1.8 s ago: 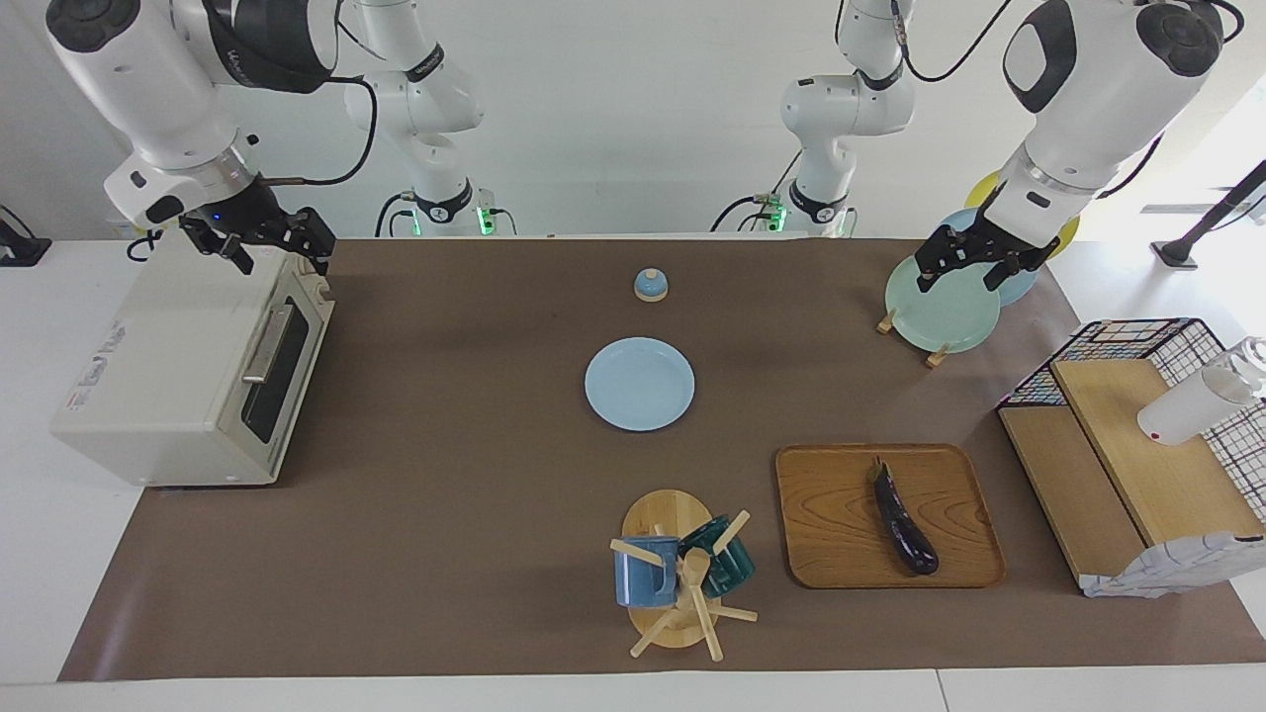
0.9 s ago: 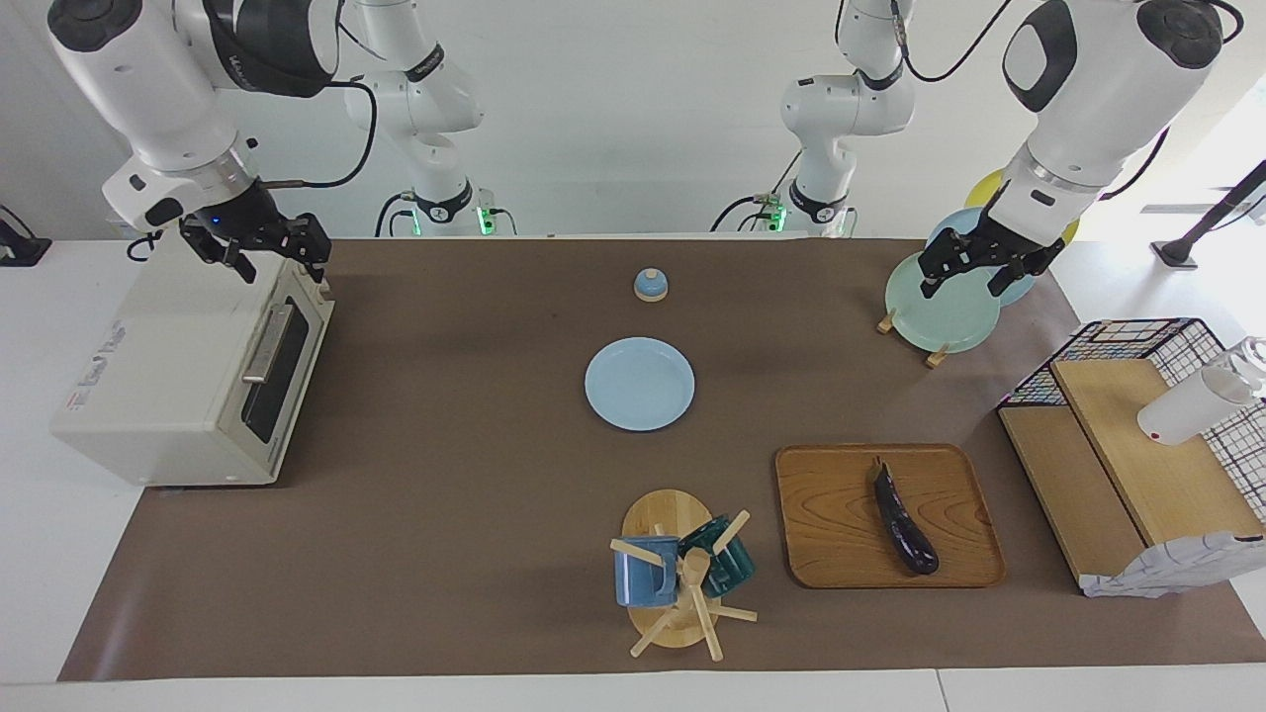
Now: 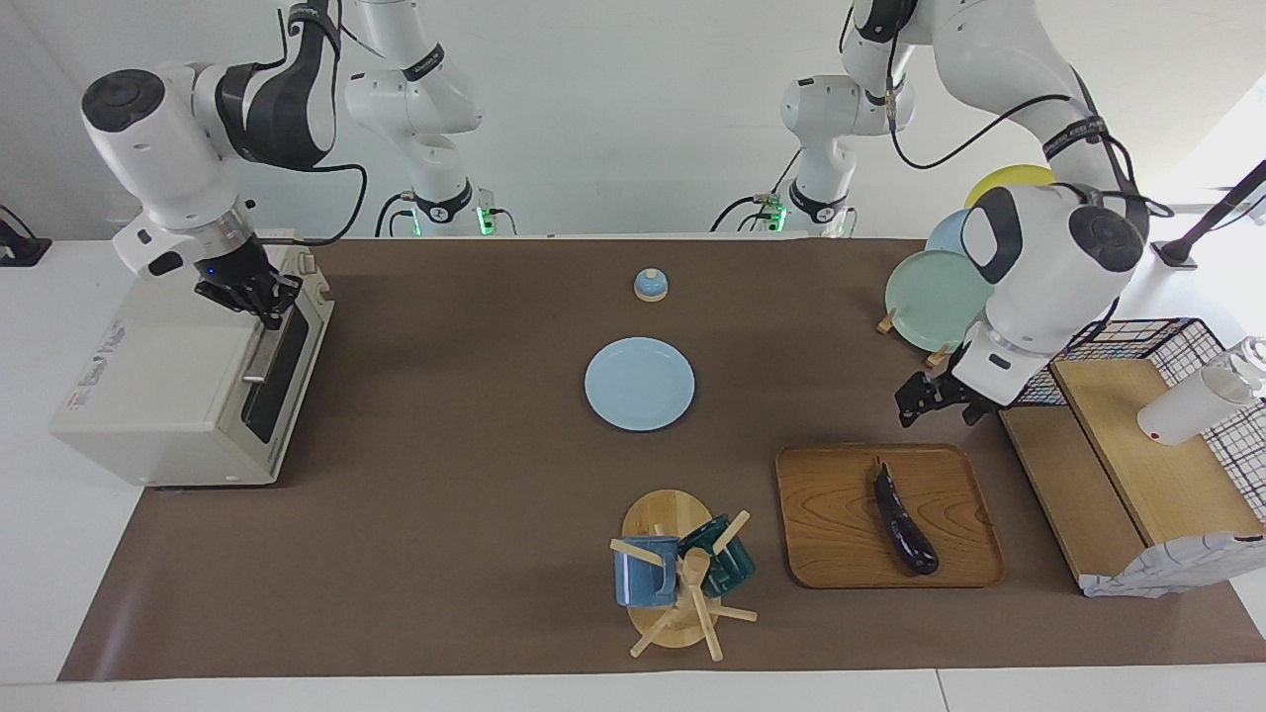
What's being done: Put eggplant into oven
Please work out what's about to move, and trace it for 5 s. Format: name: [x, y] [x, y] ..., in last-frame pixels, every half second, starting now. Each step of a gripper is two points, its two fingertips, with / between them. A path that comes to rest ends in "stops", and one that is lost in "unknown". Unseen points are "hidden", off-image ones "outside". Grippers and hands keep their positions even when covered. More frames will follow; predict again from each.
dark purple eggplant: [904, 522] [904, 522] [904, 522] [901, 522] [902, 513] [844, 423] [725, 372] [663, 364] [643, 378] stops
toaster oven door with glass window: [279, 370] [279, 370] [286, 370] [303, 374] [326, 385] [339, 393] stops
robot's left gripper: [910, 423]/[969, 420] [888, 511]/[945, 509] [875, 519]/[932, 518] [869, 517]/[913, 517] [883, 514]/[902, 514] [847, 411]/[867, 409] [698, 366]/[717, 364] [647, 366]/[664, 366] [627, 383]/[644, 382] [628, 384]/[664, 382] [769, 381]/[823, 374]
robot's right gripper: [274, 325]/[274, 325] [272, 330]/[273, 330] [292, 334]/[293, 334] [339, 355]/[340, 355] [383, 387]/[384, 387] [397, 400]/[397, 400] [408, 405]/[409, 405] [424, 410]/[430, 409] [410, 412]/[450, 408] [401, 409]/[457, 404] [471, 394]/[530, 387]

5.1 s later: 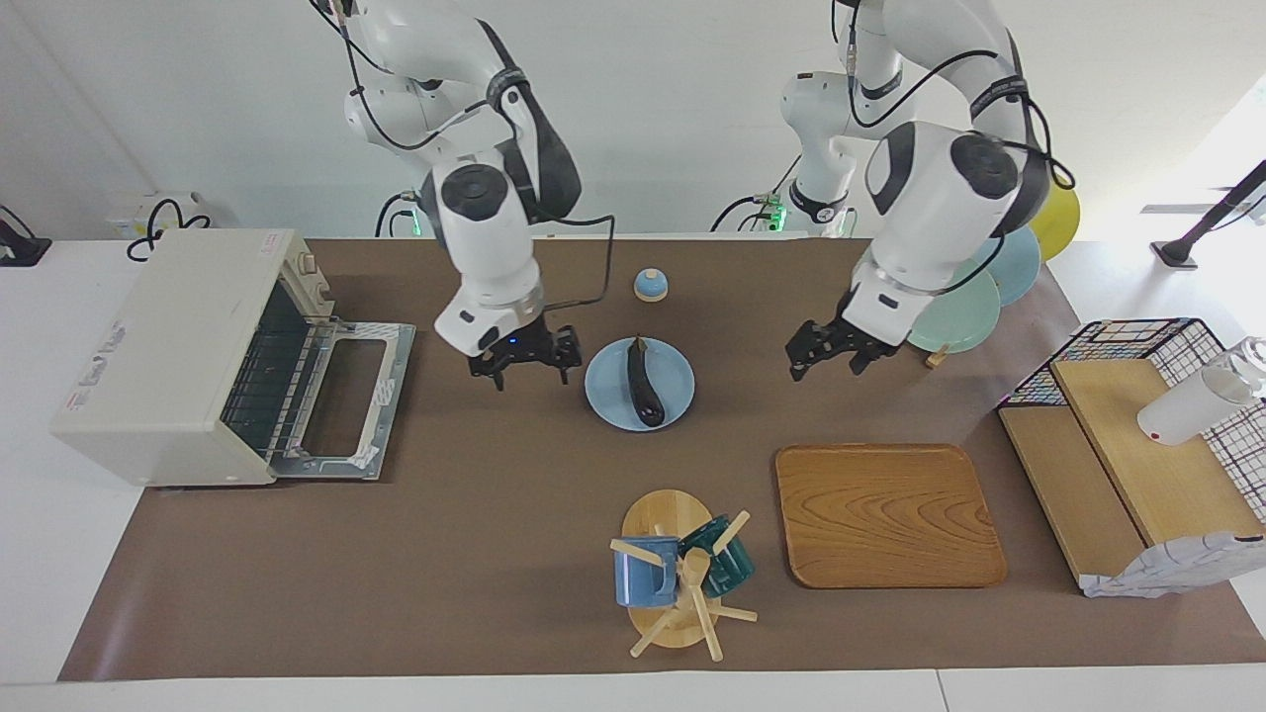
dark purple eggplant: [643, 386] [643, 386] [643, 386] [620, 384] [561, 384] [349, 389] [257, 360] [246, 363] [259, 364] [271, 363] [279, 362]
light blue plate: [639, 384] [639, 384] [639, 384] [614, 385] [553, 387] [356, 388] [281, 360] [268, 361] [273, 362] [280, 362] [285, 362]
robot's left gripper: [800, 378]/[855, 372] [899, 322]/[960, 320] [894, 297]/[957, 295] [904, 291]/[968, 291] stops
robot's right gripper: [503, 387]/[562, 382] [657, 378]/[710, 377] [674, 386]/[709, 386] [680, 389]/[691, 389] [614, 384]/[615, 384] [407, 379]/[408, 379] [337, 342]/[339, 342] [330, 353]/[331, 353] [329, 356]/[334, 355] [329, 350]/[357, 348] [408, 388]/[409, 388]

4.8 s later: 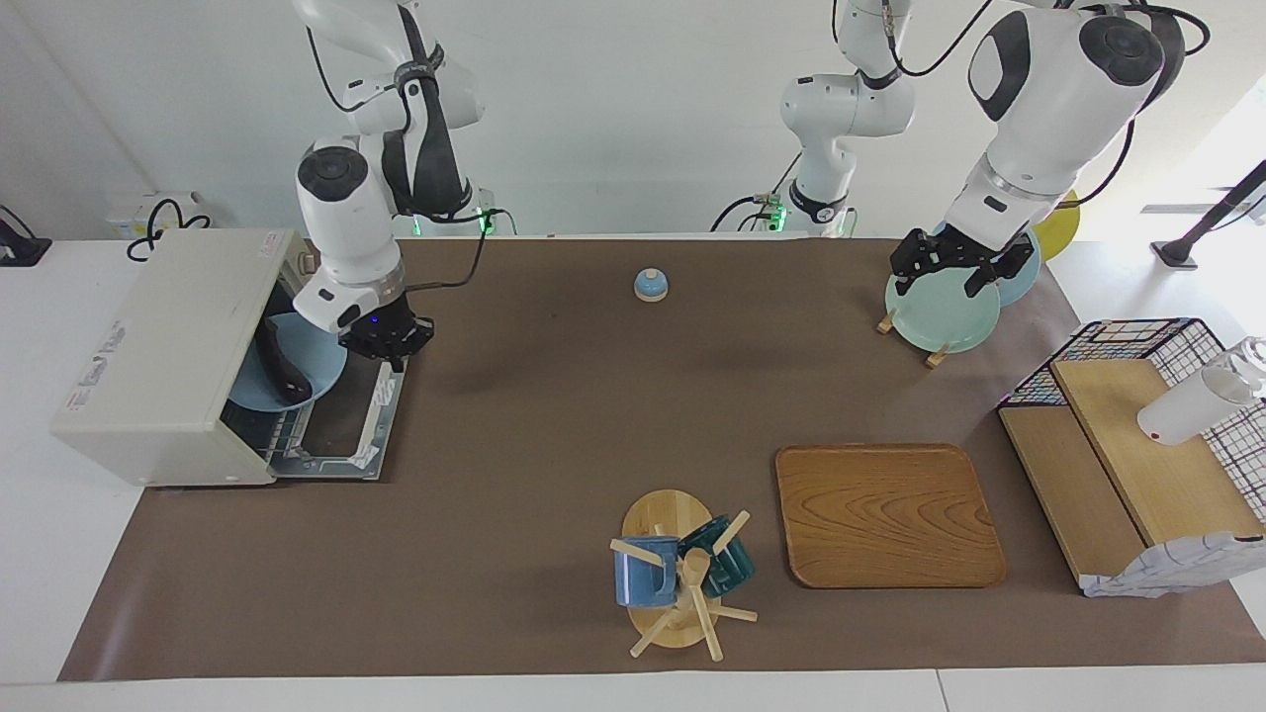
dark purple eggplant: [279, 362] [279, 362] [279, 362] [279, 362] [268, 361] [249, 358] hidden hidden hidden hidden hidden
light blue plate: [285, 362] [285, 362] [285, 362] [285, 362] [276, 360] [248, 356] [231, 356] stops
toaster oven door with glass window: [346, 398] [346, 398] [346, 398] [345, 398] [334, 391] [301, 376] [279, 370] stops
robot's right gripper: [396, 369]/[397, 369] [410, 392]/[411, 391] [414, 392]/[415, 392] [406, 392]/[407, 392] [402, 389]/[402, 389] [323, 365]/[324, 365] [268, 348]/[269, 348] [267, 308]/[291, 305] [260, 297]/[314, 291] [246, 288]/[318, 282] [246, 288]/[318, 283]

